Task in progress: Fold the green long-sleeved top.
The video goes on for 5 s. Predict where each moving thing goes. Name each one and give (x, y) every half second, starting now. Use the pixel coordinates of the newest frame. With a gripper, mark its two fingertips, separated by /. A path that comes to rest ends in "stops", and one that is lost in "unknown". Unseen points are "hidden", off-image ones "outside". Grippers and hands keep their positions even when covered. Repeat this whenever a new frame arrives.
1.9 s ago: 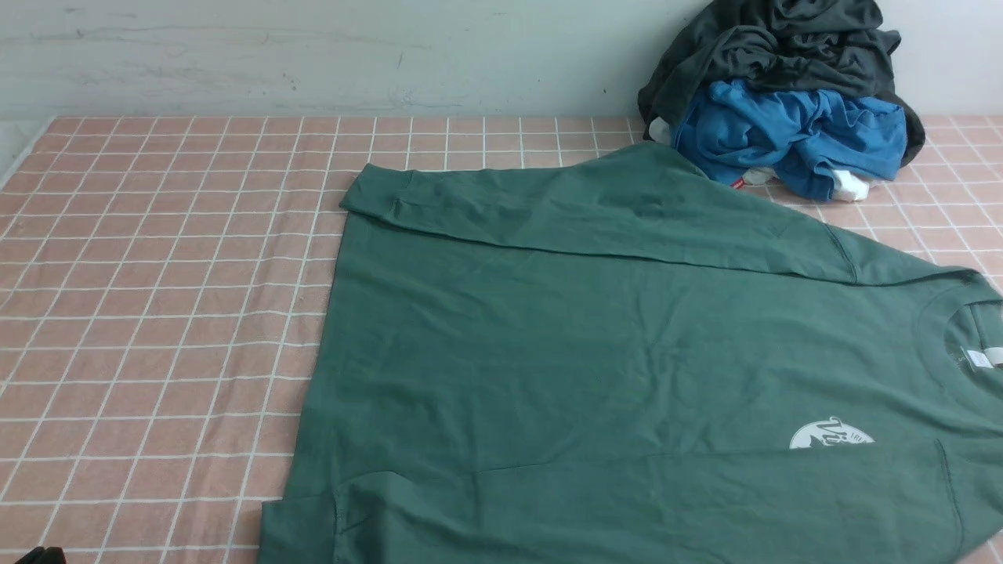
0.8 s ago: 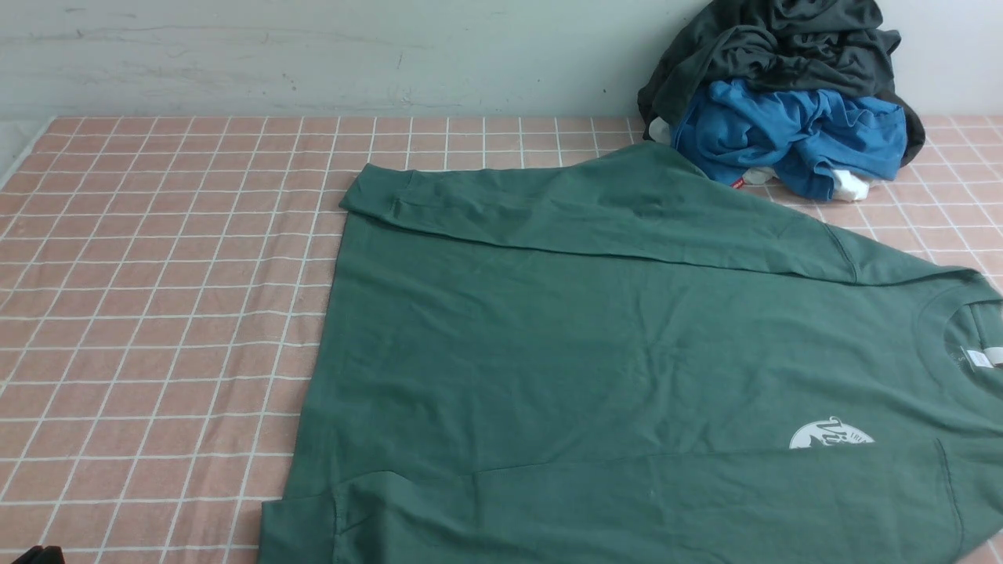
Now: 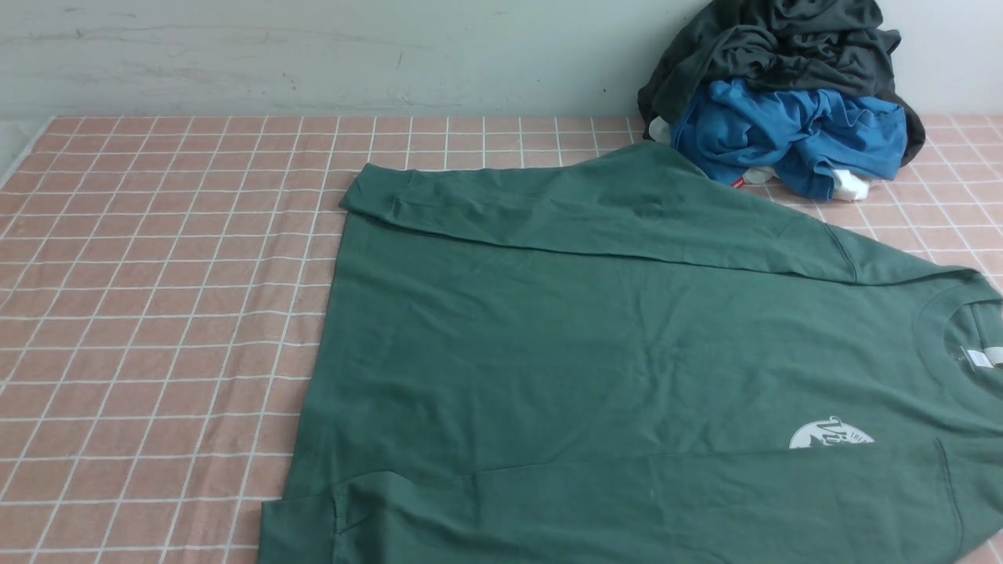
robot's left gripper: outside (104, 379)/(104, 379) (252, 515)/(288, 516) (252, 518)/(283, 520) (276, 521)/(279, 521) (279, 314)/(280, 314) (312, 262)/(326, 266) (320, 168)/(361, 168) (359, 192)/(363, 192) (349, 181)/(352, 182) (350, 150)/(377, 157)
robot's right gripper: outside outside (844, 475)/(844, 475) (838, 463)/(838, 462) (831, 459)/(832, 459) stops

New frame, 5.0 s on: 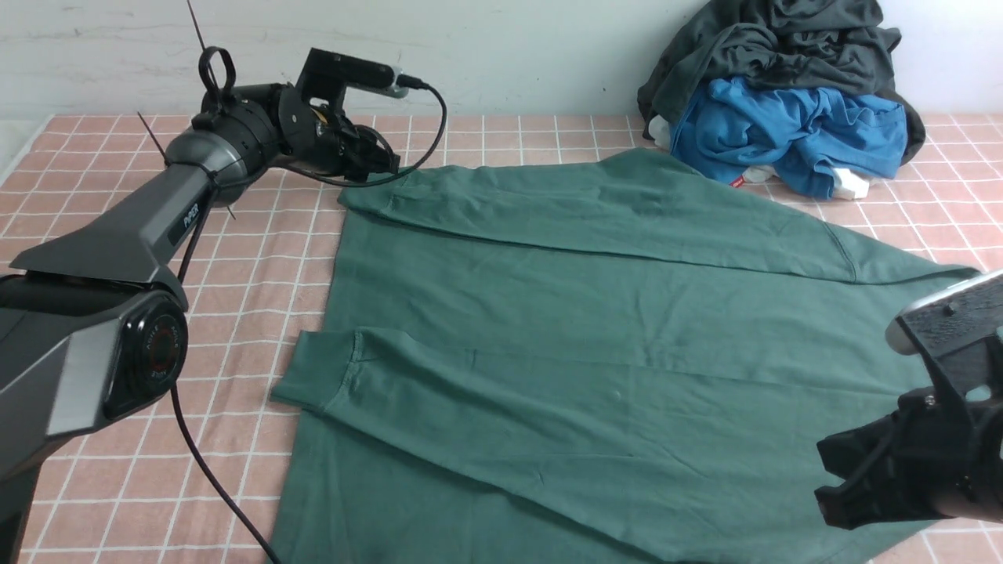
green long-sleeved top: (621, 376) (621, 376) (621, 376) (621, 376) (619, 378) (617, 388) (616, 392) (616, 392) (616, 392) (613, 396) (610, 399)
robot's left gripper: (352, 158)/(374, 164) (349, 186)/(375, 187) (359, 168)/(362, 168) (349, 178)/(367, 180) (361, 129)/(363, 129) (284, 332)/(286, 332) (256, 362)/(290, 374) outside outside (199, 544)/(199, 546) (193, 539)/(194, 540)
robot's right gripper: (832, 456)/(833, 456) (833, 438)/(834, 437) (833, 437)/(834, 437) (833, 437)/(834, 437) (837, 437)/(837, 437) (842, 434)/(843, 434) (828, 459)/(829, 459) (819, 484)/(820, 484) (800, 498)/(800, 498) (861, 505)/(866, 493) outside/(893, 503)

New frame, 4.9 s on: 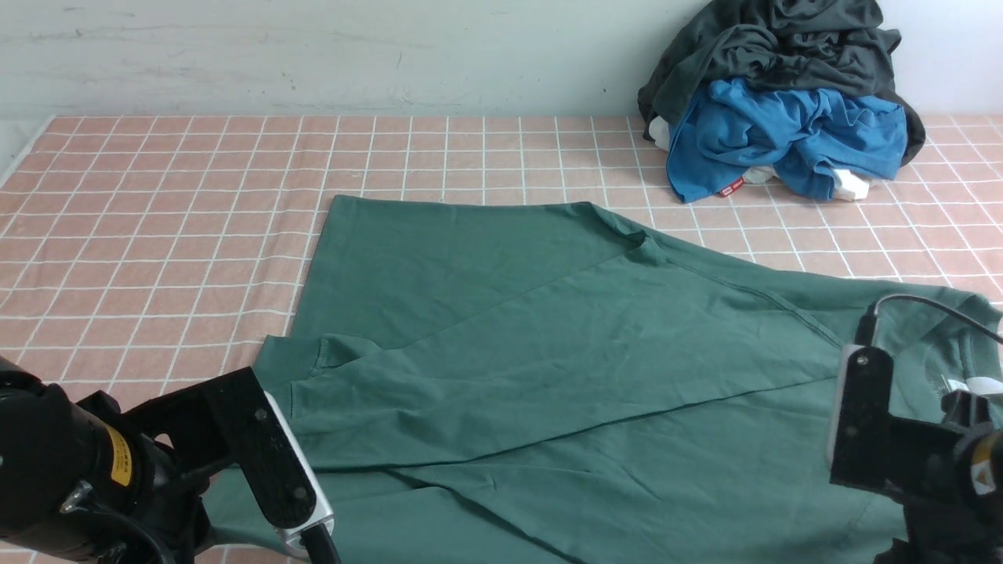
green long-sleeved top: (611, 399) (606, 399) (597, 344) (590, 284) (599, 291) (602, 293) (604, 292) (605, 291) (604, 291) (679, 274) (639, 285)
robot's left gripper: (192, 538)/(192, 539) (200, 543)/(201, 545) (228, 388)/(229, 389) (290, 154)/(292, 154) (307, 164)/(337, 170) (339, 235)/(364, 240) (346, 225)/(363, 228) (417, 63)/(421, 64) (232, 153)/(232, 153) (96, 561)/(96, 561) (107, 528)/(107, 528)
robot's right gripper: outside/(903, 501) (890, 557)/(891, 531) (918, 417)/(919, 415) (806, 207)/(808, 205) (795, 209)/(821, 197) (627, 259)/(628, 259) (778, 147)/(780, 147) (964, 281)/outside (940, 338)/(970, 343) outside (616, 159)/(621, 158)

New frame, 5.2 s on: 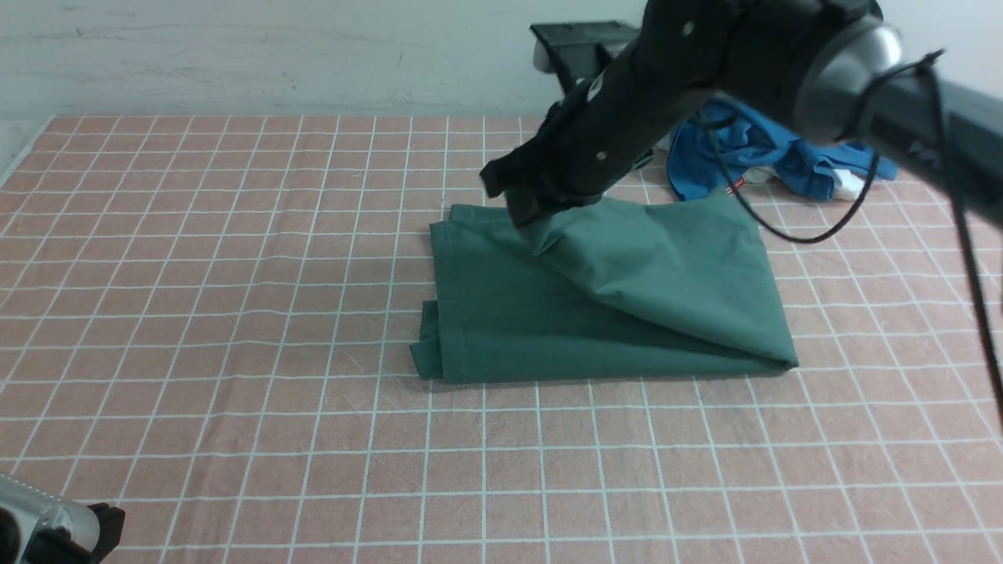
robot's left gripper: (107, 526)/(107, 526) (107, 526)/(107, 526) (107, 523)/(107, 523) (107, 523)/(107, 523) (108, 523)/(108, 523) (108, 523)/(108, 523) (108, 524)/(108, 524) (108, 526)/(108, 526) (108, 528)/(108, 528) (98, 553)/(98, 553) (28, 553)/(28, 553)
robot's right gripper: (521, 211)/(526, 210) (480, 232)/(508, 229) (413, 276)/(413, 276) (636, 90)/(636, 90) (754, 496)/(754, 496) outside outside outside stops

